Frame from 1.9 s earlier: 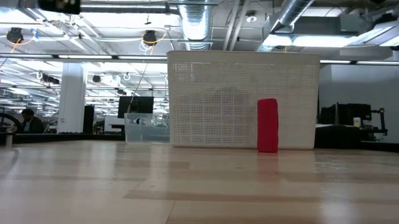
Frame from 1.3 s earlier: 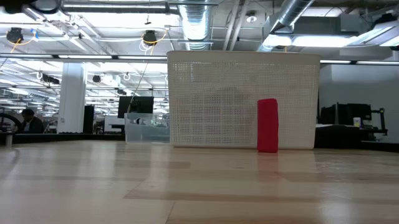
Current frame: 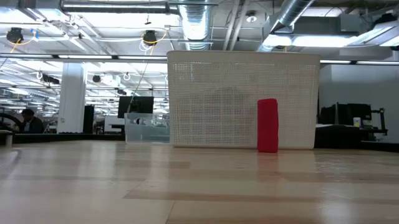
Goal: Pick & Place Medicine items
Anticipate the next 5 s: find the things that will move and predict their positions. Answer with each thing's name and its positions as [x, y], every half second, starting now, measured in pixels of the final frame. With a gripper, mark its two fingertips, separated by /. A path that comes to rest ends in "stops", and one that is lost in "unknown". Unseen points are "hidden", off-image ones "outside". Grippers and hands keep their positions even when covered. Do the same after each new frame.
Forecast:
robot's right gripper: outside outside outside outside outside outside outside outside/[356, 1] outside/[357, 0] outside outside

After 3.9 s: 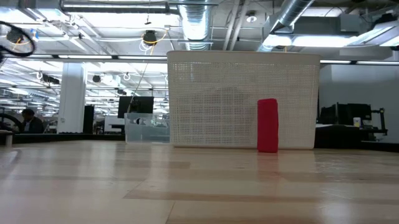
robot's left gripper: outside outside outside outside outside outside [13, 93]/[41, 82] [171, 22]/[179, 3] outside outside outside
robot's right gripper: outside/[357, 0] outside outside outside outside/[375, 0] outside/[375, 1] outside/[353, 0] outside outside outside outside

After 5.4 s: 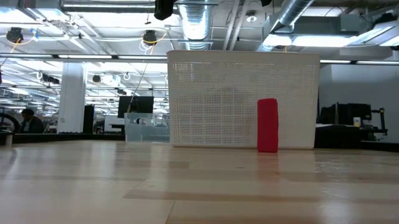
robot's right gripper: outside outside outside outside/[262, 8] outside outside outside outside outside outside outside

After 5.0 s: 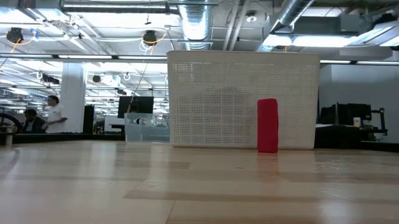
robot's right gripper: outside outside outside outside [328, 6]/[318, 15] outside outside outside outside outside outside

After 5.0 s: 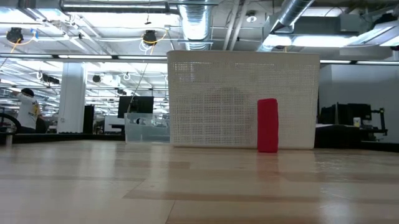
green bandage roll: hidden [125, 2] [133, 38] [142, 73] [151, 97] [158, 123] [160, 134] stops
robot's left gripper: outside outside [124, 43]/[126, 41] [147, 91]/[149, 89] [152, 106]/[155, 106] [150, 103]/[156, 105] [133, 60]/[132, 48] outside outside outside outside

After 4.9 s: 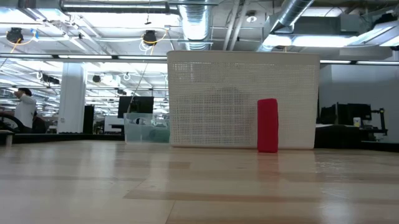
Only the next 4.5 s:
dark blue bandage roll: hidden hidden [100, 73] [143, 78] [151, 103] [157, 117] [162, 123] [165, 127] stops
robot's left gripper: outside outside [109, 82]/[114, 73] [144, 77]/[152, 70] [150, 113]/[158, 107] [151, 113]/[160, 107] [158, 97]/[170, 86] [141, 32]/[146, 20] [137, 21]/[141, 10] [141, 24]/[145, 13]
robot's right gripper: outside outside outside outside outside outside outside outside [287, 54]/[292, 63] [265, 66]/[268, 72]

